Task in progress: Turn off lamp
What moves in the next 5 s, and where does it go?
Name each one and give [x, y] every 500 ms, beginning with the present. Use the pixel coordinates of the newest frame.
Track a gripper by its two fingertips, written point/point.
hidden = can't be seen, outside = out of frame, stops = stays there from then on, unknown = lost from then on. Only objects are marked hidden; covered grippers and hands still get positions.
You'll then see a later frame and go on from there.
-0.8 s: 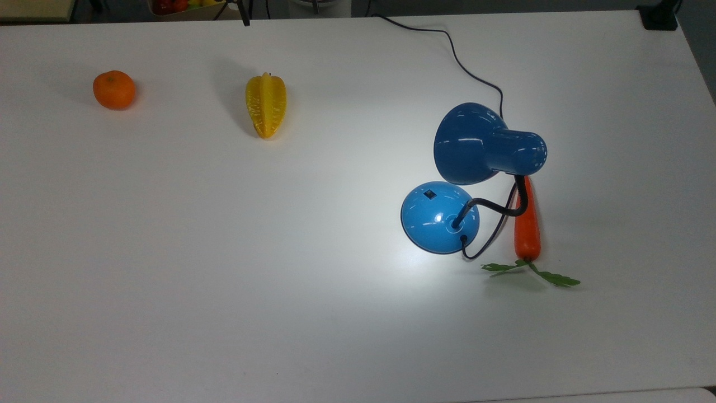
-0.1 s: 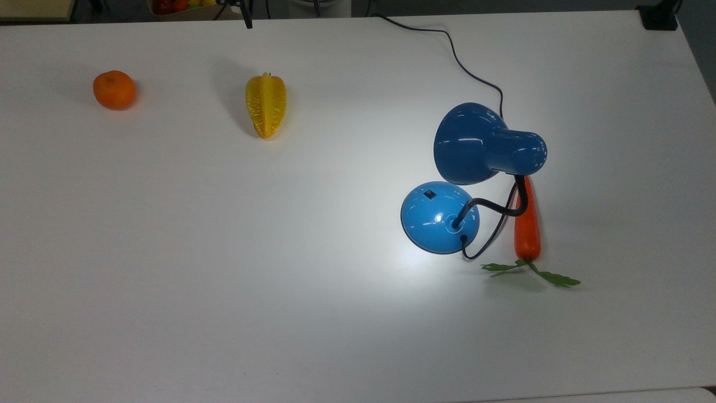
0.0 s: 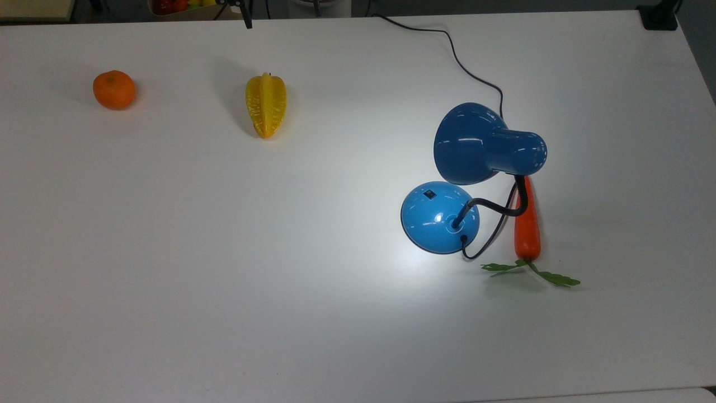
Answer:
gripper: [253, 23]/[315, 14] [264, 28]/[303, 22] [284, 31]/[285, 31] [311, 53]/[312, 53] [358, 100]/[359, 100] [387, 136]/[387, 136] [409, 163]/[409, 163] [421, 179]/[422, 179] [425, 191]/[426, 191] [428, 197]/[429, 196] [432, 196]/[432, 196]

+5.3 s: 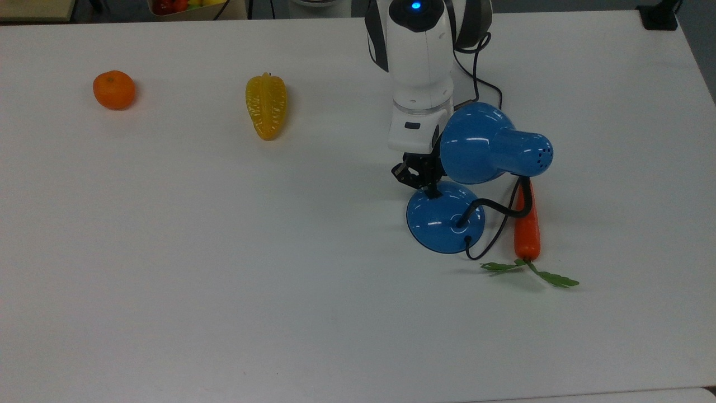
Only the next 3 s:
gripper: [432, 196]/[432, 196] [430, 195]/[430, 195] [426, 194]/[426, 194] [392, 160]/[406, 154] [342, 110]/[390, 93] [277, 29]/[334, 18] [256, 5]/outside

